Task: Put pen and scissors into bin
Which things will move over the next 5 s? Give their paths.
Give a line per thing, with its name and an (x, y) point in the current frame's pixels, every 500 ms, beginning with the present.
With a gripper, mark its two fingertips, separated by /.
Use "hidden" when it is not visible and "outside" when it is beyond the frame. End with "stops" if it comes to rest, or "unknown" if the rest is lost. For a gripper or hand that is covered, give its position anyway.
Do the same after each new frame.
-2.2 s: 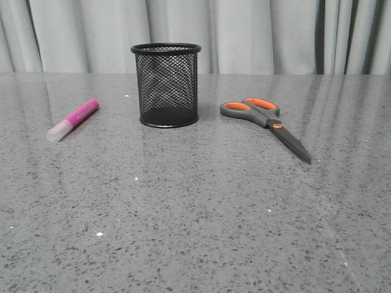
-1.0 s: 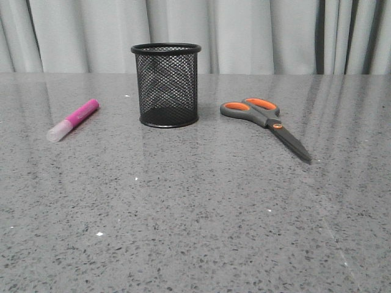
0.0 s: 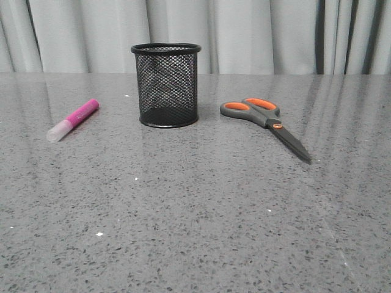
robot's left gripper: outside outside outside outside outside outside outside/(13, 51) (48, 86)/(75, 81) (67, 124)/(93, 121) (70, 127)/(95, 125) (71, 132)/(90, 134)

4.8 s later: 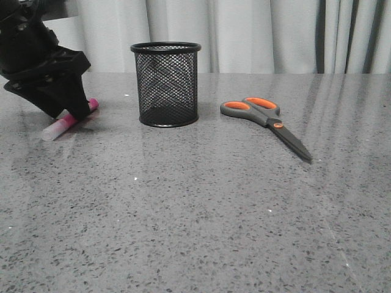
pink pen: (70, 120) (69, 120) (67, 120) (44, 22) hidden hidden hidden (183, 46) (177, 61) (173, 73) (173, 73)
robot's left gripper: (68, 129)/(89, 129) (69, 132)/(88, 135) (76, 135)/(82, 136) (56, 32)/(62, 32) outside outside (182, 30)/(188, 30) (190, 52)/(196, 52) (185, 51)/(203, 53) outside outside

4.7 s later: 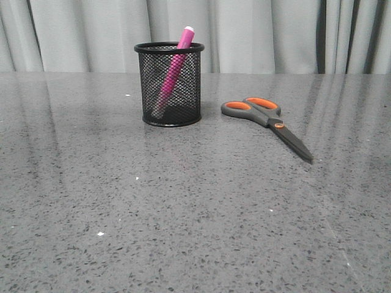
gray and orange scissors: (268, 123) (268, 123) (268, 123) (268, 123) (268, 123) (268, 123) (268, 123) (268, 123) (269, 121) (269, 104) (248, 64)
robot's right gripper: outside outside outside outside (278, 88)/(310, 83) (257, 107)/(286, 101) (253, 120)/(281, 114) (257, 122)/(285, 116) (258, 122)/(280, 117) (262, 114)/(276, 111) (271, 24)/(287, 24)

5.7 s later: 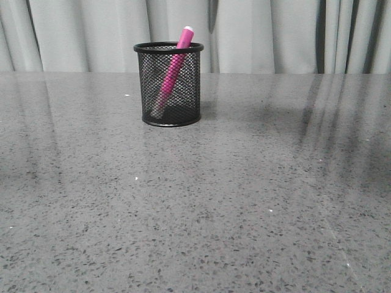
gray and orange scissors: (213, 0) (190, 0) (181, 1) (175, 13) (169, 26) (164, 38) (155, 47) (152, 51) stops
robot's right gripper: outside outside outside (156, 1)/outside (156, 26)/(169, 24) (154, 26)/(168, 25) (147, 21)/(172, 19) outside outside outside outside

